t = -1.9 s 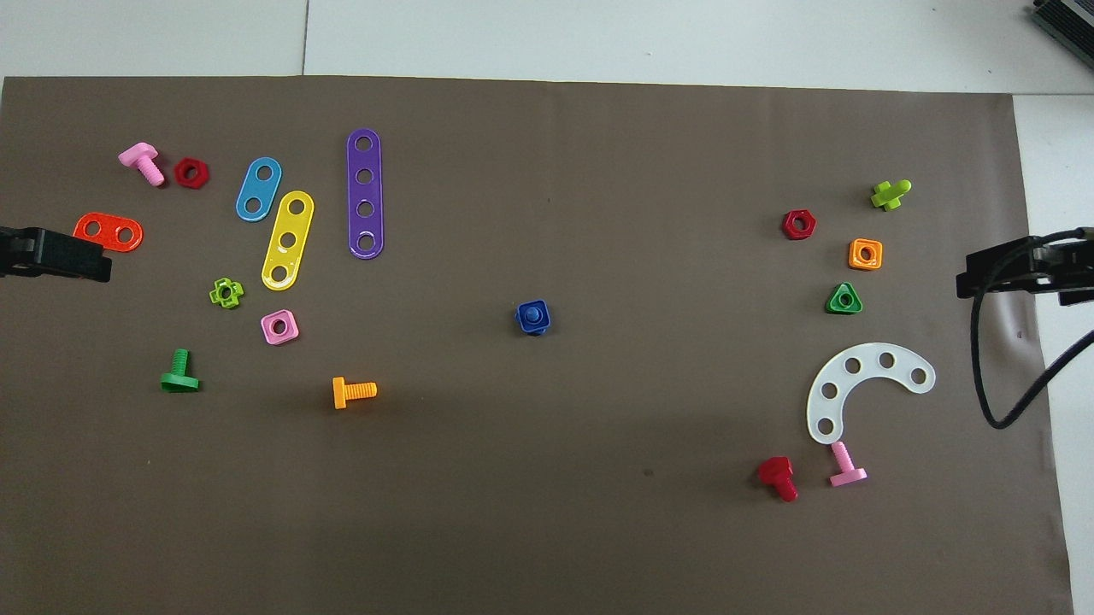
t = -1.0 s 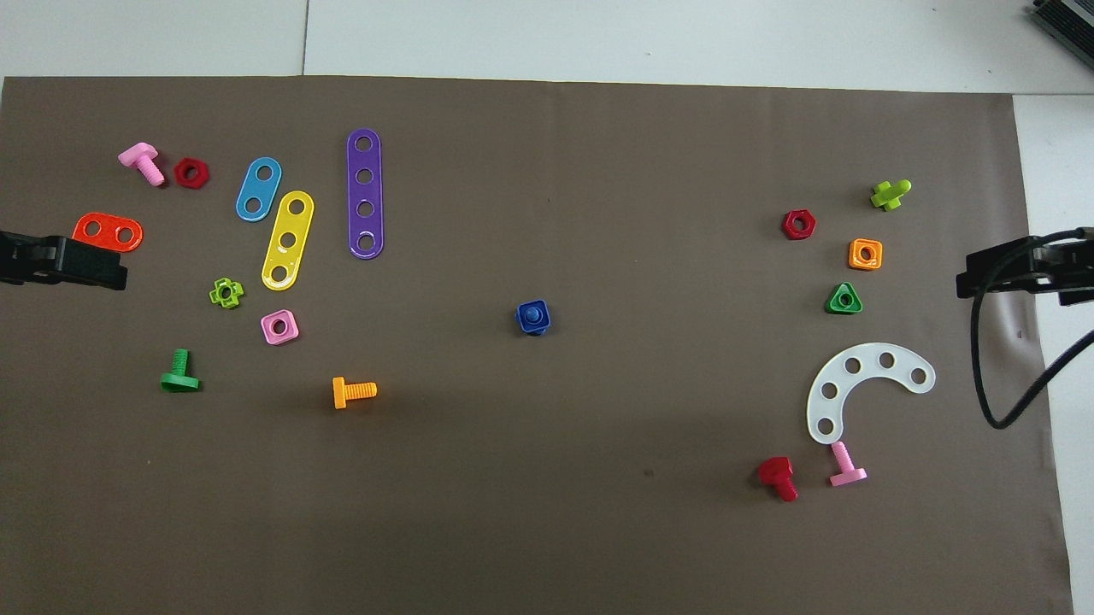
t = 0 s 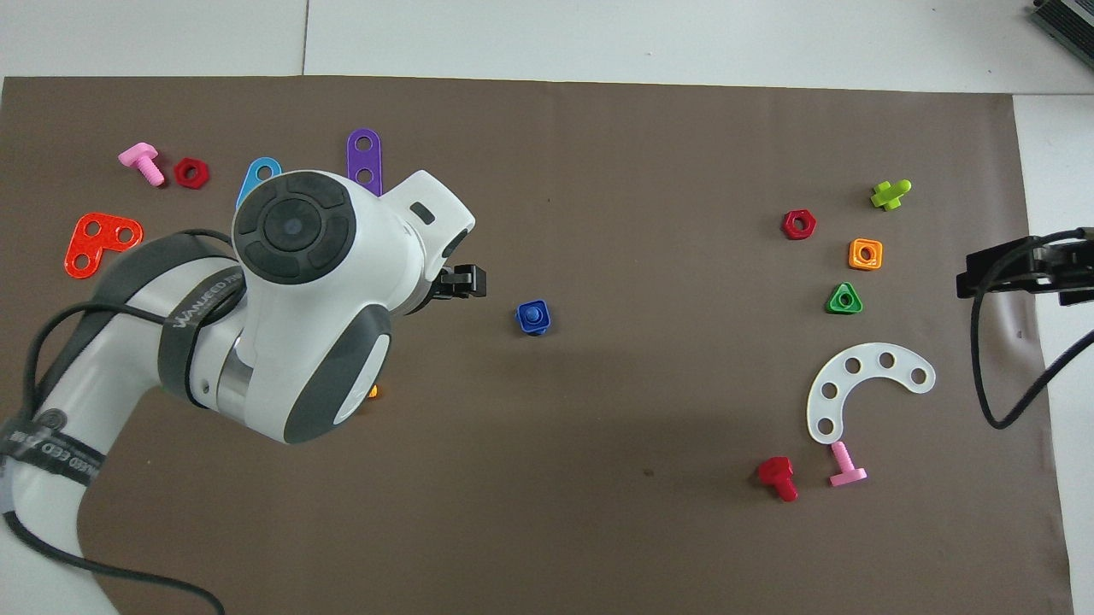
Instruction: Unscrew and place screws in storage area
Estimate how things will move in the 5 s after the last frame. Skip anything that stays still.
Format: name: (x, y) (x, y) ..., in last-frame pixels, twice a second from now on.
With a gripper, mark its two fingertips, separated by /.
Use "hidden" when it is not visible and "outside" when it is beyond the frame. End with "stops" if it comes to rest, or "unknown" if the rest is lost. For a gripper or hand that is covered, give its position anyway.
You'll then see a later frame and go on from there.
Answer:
blue square nut: (533, 316) (533, 316) (533, 316) hidden hidden hidden hidden hidden hidden (444, 301) (381, 305)
robot's left gripper: (460, 285)/(389, 287) (524, 296)/(462, 300) (554, 297)/(495, 300) (550, 302)/(498, 306) (554, 311)/(505, 316) (546, 312)/(511, 316) (542, 317)/(513, 320) (542, 312)/(512, 316) (525, 305)/(494, 310) (438, 296)/(408, 299) (368, 303)/(338, 304)

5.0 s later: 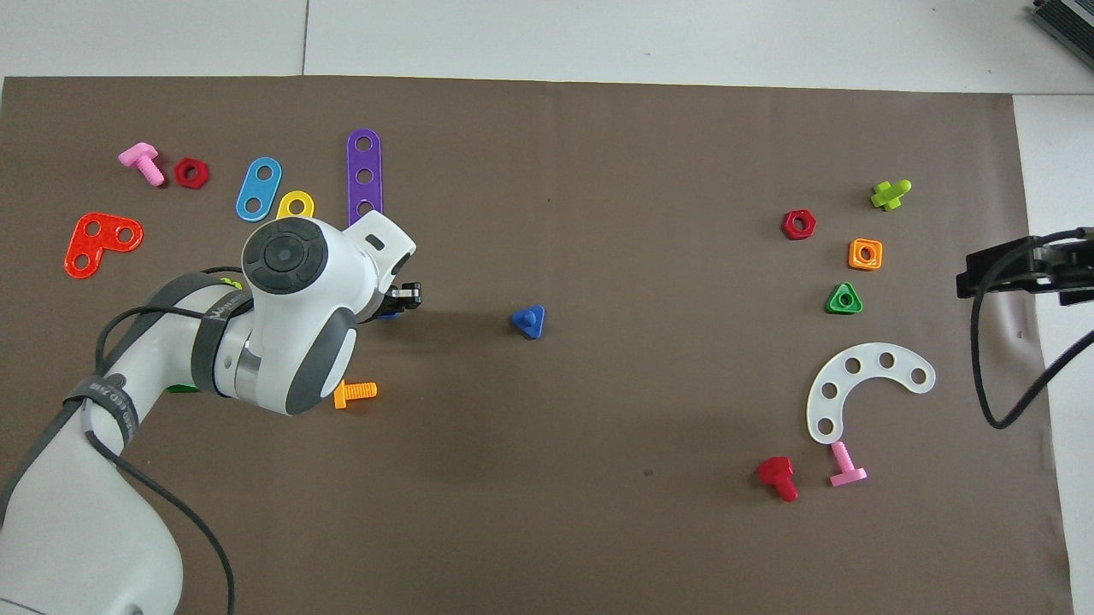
blue square nut: (386, 306) (338, 299) stops
robot's left gripper: (372, 303)/(343, 305) (349, 295)/(316, 296) (341, 268)/(277, 268) (226, 234)/(145, 228) (92, 238)/outside (85, 273)/outside stops
robot's right gripper: (1061, 293)/(965, 286) (1061, 286)/(965, 279) (912, 265)/(828, 261) (688, 270)/(615, 262) (589, 280)/(523, 278) (567, 294)/(506, 300) (560, 310)/(503, 318) (558, 323)/(505, 332) (565, 304)/(511, 311) (557, 310)/(515, 315) (551, 311)/(521, 315)

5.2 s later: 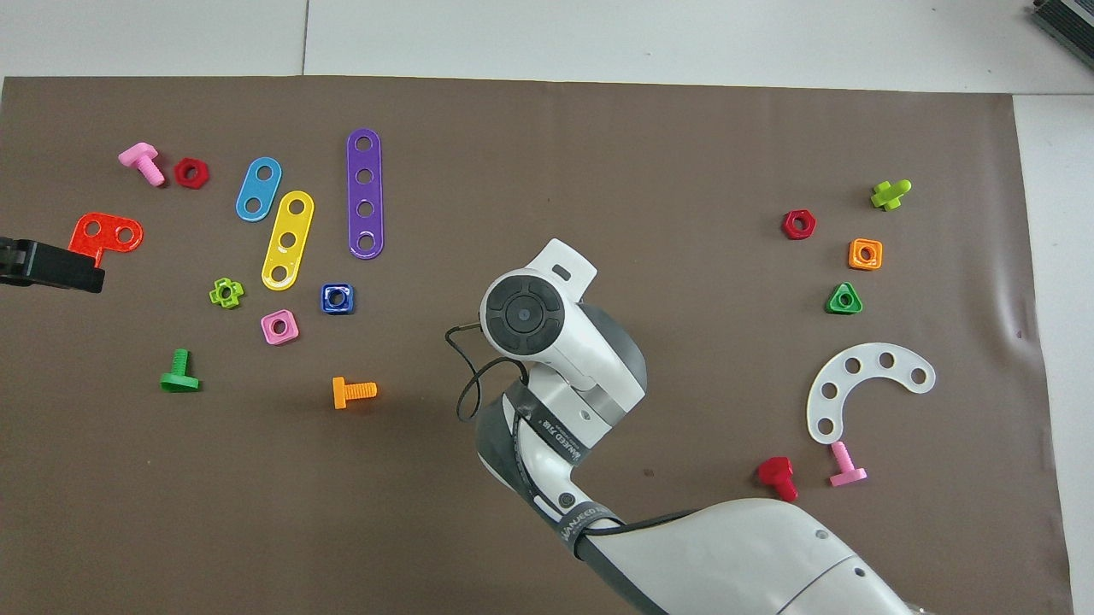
blue triangular-head screw: hidden hidden hidden hidden (642, 280) (782, 272) (786, 312) stops
robot's right gripper: (550, 311)/(522, 315) (549, 312)/(524, 316) (545, 314)/(533, 315) (562, 298)/(549, 299) (689, 251)/(674, 250) (802, 267)/(789, 267) (794, 305)/(782, 306) (805, 307)/(779, 309) (859, 274)/(795, 275) (959, 266)/(880, 254) (1078, 296)/(980, 282)

